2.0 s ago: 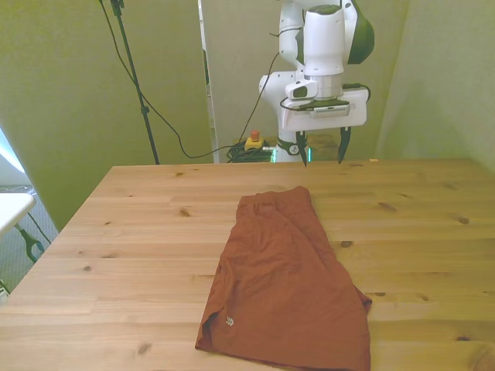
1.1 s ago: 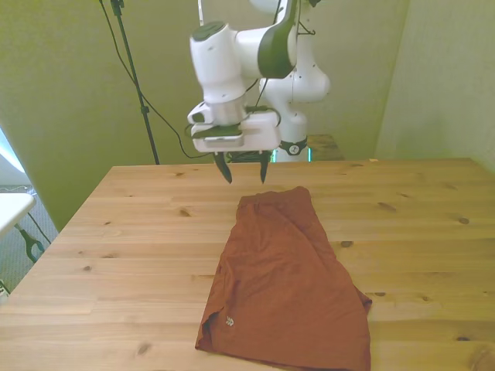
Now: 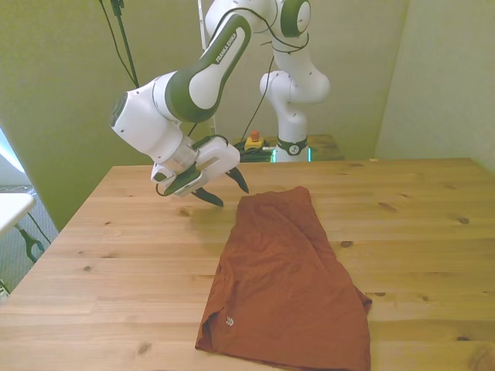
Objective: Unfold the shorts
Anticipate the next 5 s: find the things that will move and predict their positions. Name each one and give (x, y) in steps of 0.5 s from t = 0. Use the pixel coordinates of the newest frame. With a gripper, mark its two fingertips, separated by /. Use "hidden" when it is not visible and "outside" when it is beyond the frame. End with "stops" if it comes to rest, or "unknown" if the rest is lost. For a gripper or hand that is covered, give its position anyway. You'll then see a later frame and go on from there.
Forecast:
rust-brown shorts: (284, 286) (284, 286) (284, 286) (285, 286) (285, 286) (287, 282) (288, 279) (290, 276) (292, 276) stops
gripper: (223, 202)/(247, 190) (236, 205)/(260, 190) (239, 205)/(263, 189) (245, 204)/(261, 194) (251, 202)/(256, 200) (253, 195)/(253, 195) (295, 170)/(295, 170) (338, 166)/(338, 166) (350, 169)/(350, 169) (352, 171)/(363, 162) (314, 204)/(349, 192)

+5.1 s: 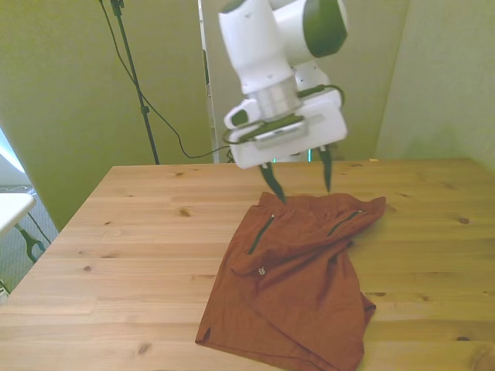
rust-brown shorts: (295, 278) (295, 278) (295, 278) (295, 278) (295, 278) (295, 278) (295, 279) (296, 279) (306, 280) (329, 282) (336, 283)
gripper: (287, 199)/(324, 190) (214, 241)/(246, 251) (228, 262)/(259, 276) (235, 269)/(269, 279) (244, 273)/(265, 278) (257, 275)/(260, 276) (273, 274)/(273, 274) (330, 259)/(330, 259) (396, 273)/(396, 273) (467, 293)/(467, 293) (478, 289)/outside

